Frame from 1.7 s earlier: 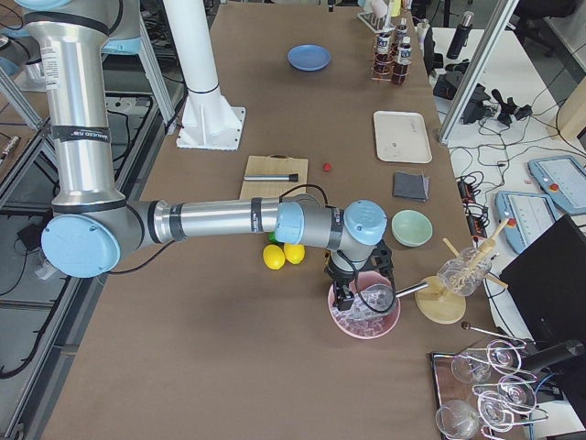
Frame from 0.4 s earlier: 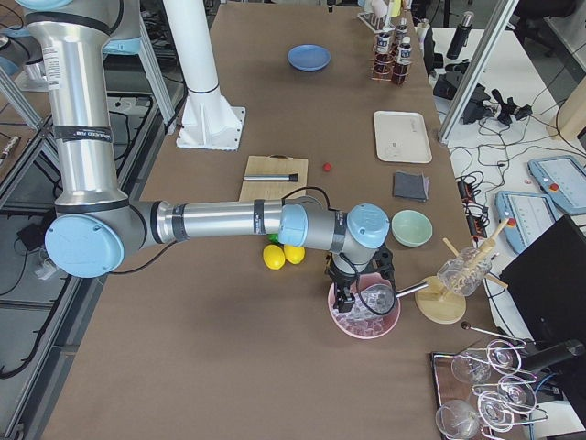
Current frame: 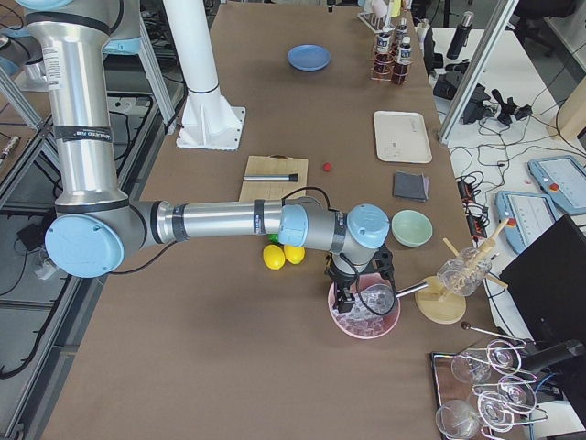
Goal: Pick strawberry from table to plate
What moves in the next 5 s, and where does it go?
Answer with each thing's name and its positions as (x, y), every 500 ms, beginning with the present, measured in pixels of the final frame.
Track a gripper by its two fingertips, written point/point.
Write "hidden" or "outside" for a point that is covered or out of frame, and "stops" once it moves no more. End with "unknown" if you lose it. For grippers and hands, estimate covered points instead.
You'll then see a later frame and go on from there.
blue plate: (309, 57) (309, 57) (309, 57) (309, 57) (309, 57) (310, 57) (312, 58) (315, 60) (316, 65) (317, 70) (311, 87)
robot's left gripper: (333, 7)/(329, 14) (332, 7)/(329, 14) (332, 7)/(328, 14) (330, 14)/(327, 21) (328, 33)/(324, 40) (323, 46)/(320, 52) (321, 51)/(320, 53) (319, 53)/(318, 53) (319, 53)/(319, 53) (316, 59)/(316, 59) (309, 81)/(309, 81)
robot's right gripper: (328, 274)/(336, 306) (328, 274)/(336, 306) (328, 273)/(336, 304) (329, 270)/(337, 301) (331, 261)/(339, 292) (333, 258)/(342, 288) (332, 258)/(341, 288) (333, 254)/(342, 284) (345, 224)/(354, 252) (341, 185)/(346, 210) (336, 163)/(337, 186)

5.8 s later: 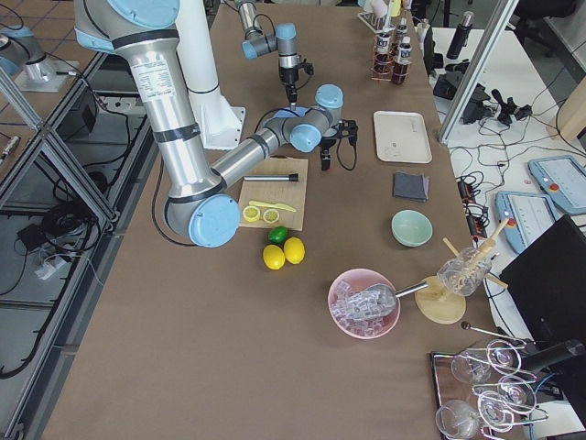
robot's left gripper: (292, 112)/(292, 112) (292, 114)/(292, 115) (292, 114)/(292, 114) (292, 114)/(293, 115) (291, 111)/(294, 115) (291, 109)/(294, 112) (302, 97)/(304, 101) (317, 76)/(318, 80) (324, 68)/(324, 72) stops
robot's right gripper: (323, 150)/(324, 169) (319, 147)/(320, 166) (320, 149)/(322, 166) (326, 155)/(327, 171) (326, 163)/(327, 173) (327, 160)/(328, 166) (324, 140)/(325, 146) (307, 126)/(307, 132) (296, 126)/(296, 131) stops

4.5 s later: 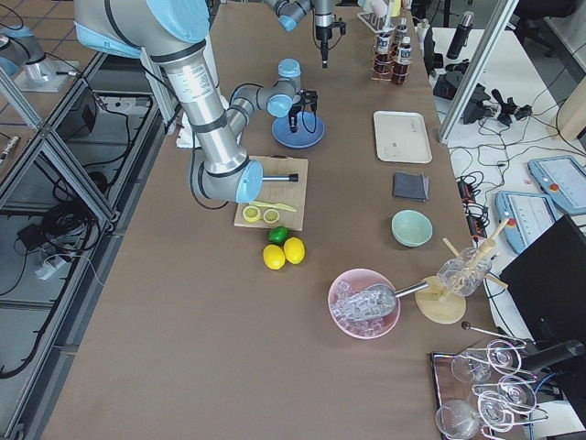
robot's left gripper: (324, 65)/(324, 70) (324, 65)/(324, 70) (324, 65)/(324, 70) (325, 64)/(325, 68) (336, 44)/(336, 48) (345, 11)/(344, 16) outside/(339, 5) outside/(333, 4) outside/(331, 3) stops
robot's right gripper: (294, 126)/(294, 132) (293, 127)/(293, 133) (294, 128)/(294, 134) (298, 120)/(298, 135) (322, 112)/(321, 129) (342, 150)/(346, 172) (336, 222)/(347, 249) (328, 269)/(342, 300) (323, 280)/(336, 313) stops

